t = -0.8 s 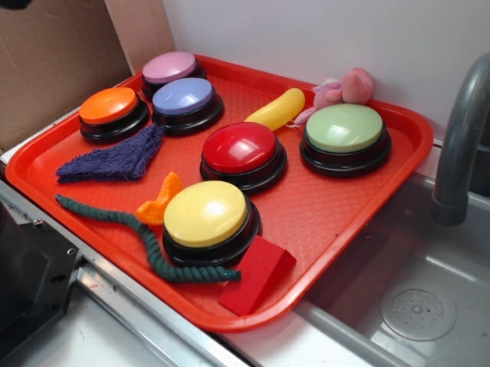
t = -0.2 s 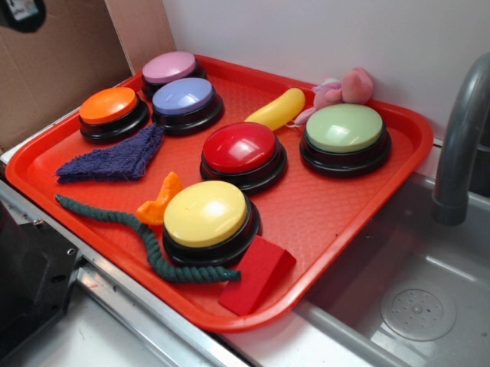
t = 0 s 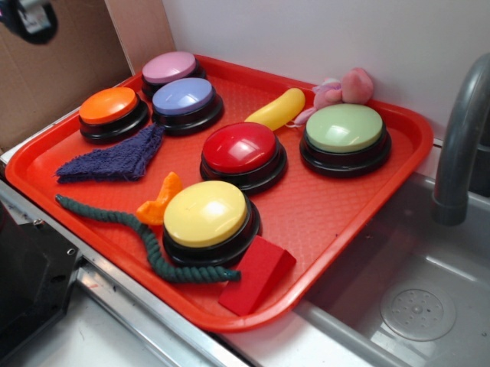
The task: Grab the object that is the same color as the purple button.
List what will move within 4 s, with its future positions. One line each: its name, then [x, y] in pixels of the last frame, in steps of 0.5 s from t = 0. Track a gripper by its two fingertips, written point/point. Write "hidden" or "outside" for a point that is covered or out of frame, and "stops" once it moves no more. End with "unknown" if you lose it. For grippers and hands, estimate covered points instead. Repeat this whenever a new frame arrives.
dark purple cloth: [116, 159] [116, 159] [116, 159] [116, 159] [116, 159] [118, 159] [121, 159] [125, 143] [138, 101]
robot's right gripper: [21, 21]/[51, 36] [61, 52]/[76, 77] [83, 90]/[89, 120] [87, 120]/[89, 150] [85, 142]/[86, 172] [79, 156]/[86, 186] [90, 168]/[96, 186] [90, 164]/[98, 174] [107, 117]/[118, 125]

